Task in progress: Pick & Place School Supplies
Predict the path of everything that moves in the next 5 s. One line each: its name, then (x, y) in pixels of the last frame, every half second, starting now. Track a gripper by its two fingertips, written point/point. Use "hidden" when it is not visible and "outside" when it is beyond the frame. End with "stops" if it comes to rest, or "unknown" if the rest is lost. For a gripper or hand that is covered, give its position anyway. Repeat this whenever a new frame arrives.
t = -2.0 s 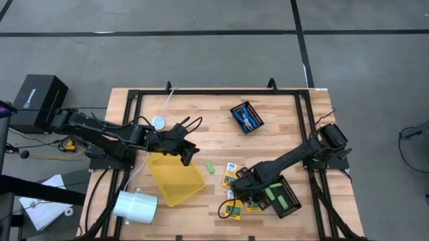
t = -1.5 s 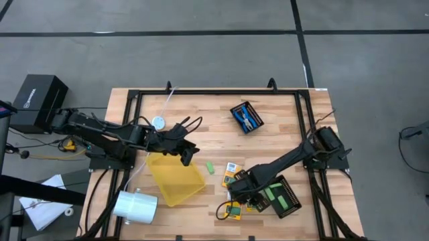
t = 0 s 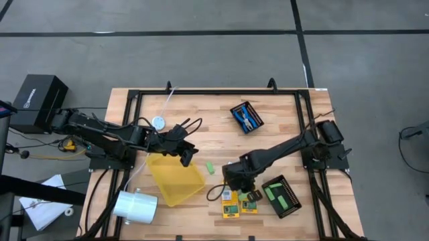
green eraser: (244, 197) hidden hidden hidden hidden hidden hidden hidden (279, 189) stops
robot's left gripper: (195, 146)/(198, 150) (195, 146)/(198, 150) (195, 145)/(198, 150) (195, 145)/(198, 150) (195, 145)/(198, 150) (195, 145)/(198, 150) (195, 145)/(198, 149) (195, 145)/(198, 149) (186, 138)/(190, 142) (177, 129)/(181, 131) (175, 133)/(179, 135)
robot's right gripper: (243, 193)/(242, 190) (247, 201)/(243, 194) (242, 198)/(240, 191) (240, 193)/(239, 192) (252, 181)/(251, 180) (275, 187)/(276, 187) (278, 193)/(279, 187) (272, 193)/(273, 185) (232, 155)/(233, 151) (210, 154)/(211, 151) (203, 168)/(205, 166)

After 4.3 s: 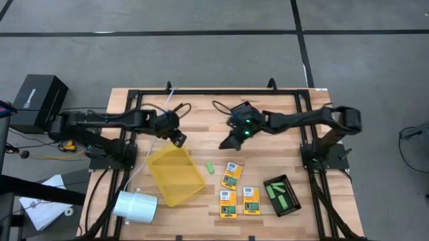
robot's right gripper: (219, 149)/(220, 147) (205, 167)/(207, 164) (207, 167)/(210, 165) (207, 168)/(211, 165) (207, 168)/(211, 166) (207, 167)/(210, 165) (205, 167)/(209, 165) (203, 169)/(207, 167) (206, 167)/(210, 165) stops

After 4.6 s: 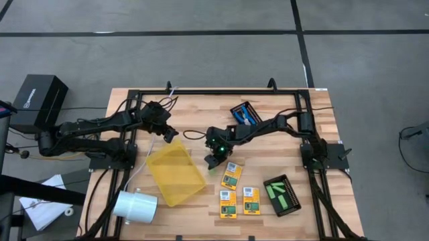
robot's right gripper: (209, 169)/(212, 167) (207, 165)/(210, 163) (207, 169)/(210, 167) (208, 169)/(212, 167) (212, 169)/(216, 166) (213, 166)/(215, 165) (213, 162)/(213, 162) (206, 156)/(206, 156) (211, 161)/(214, 158) (209, 173)/(213, 168) (212, 167)/(215, 163)

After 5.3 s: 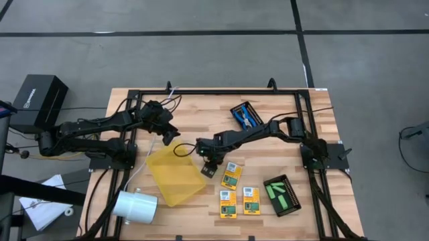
robot's left gripper: (178, 130)/(180, 134) (179, 130)/(180, 134) (174, 138)/(176, 142) (176, 137)/(178, 141) (178, 136)/(179, 140) (183, 129)/(184, 133) (187, 125)/(187, 128) (196, 144)/(195, 148) (212, 159)/(212, 162) (217, 166)/(217, 166) (216, 169)/(216, 169)
robot's right gripper: (213, 164)/(215, 160) (210, 164)/(212, 159) (210, 171)/(213, 166) (215, 173)/(218, 168) (216, 167)/(216, 167) (223, 146)/(223, 146) (219, 150)/(219, 150) (226, 132)/(226, 132) (246, 98)/(246, 98) stops

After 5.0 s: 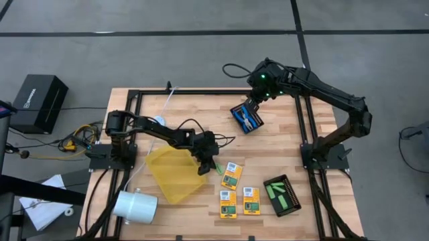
robot's left gripper: (216, 169)/(216, 169) (217, 168)/(217, 168) (218, 169)/(218, 169) (213, 176)/(213, 176) (210, 177)/(210, 177) (209, 167)/(209, 167) (211, 138)/(211, 141) (191, 104)/(191, 107) (177, 109)/(177, 112) (177, 114)/(176, 117) (178, 113)/(177, 117)
robot's right gripper: (248, 96)/(248, 96) (248, 96)/(248, 96) (247, 97)/(247, 97) (249, 97)/(249, 97) (249, 96)/(249, 96) (250, 93)/(250, 93) (248, 115)/(248, 115) (219, 165)/(219, 165) (198, 166)/(201, 165) (206, 173)/(214, 171) (207, 171)/(214, 170)

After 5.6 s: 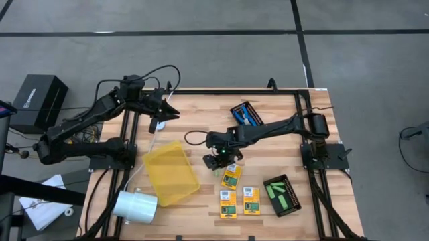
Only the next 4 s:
robot's left gripper: (180, 114)/(179, 117) (180, 114)/(179, 117) (180, 114)/(179, 117) (180, 114)/(179, 117) (180, 114)/(179, 117) (180, 114)/(179, 117) (180, 114)/(179, 117) (183, 121)/(183, 123) (191, 125)/(191, 125)
robot's right gripper: (213, 169)/(220, 168) (211, 174)/(218, 172) (211, 173)/(218, 172) (212, 171)/(218, 170) (212, 168)/(218, 166) (214, 169)/(220, 168) (216, 168)/(216, 168) (202, 150)/(202, 150) (214, 173)/(214, 173)

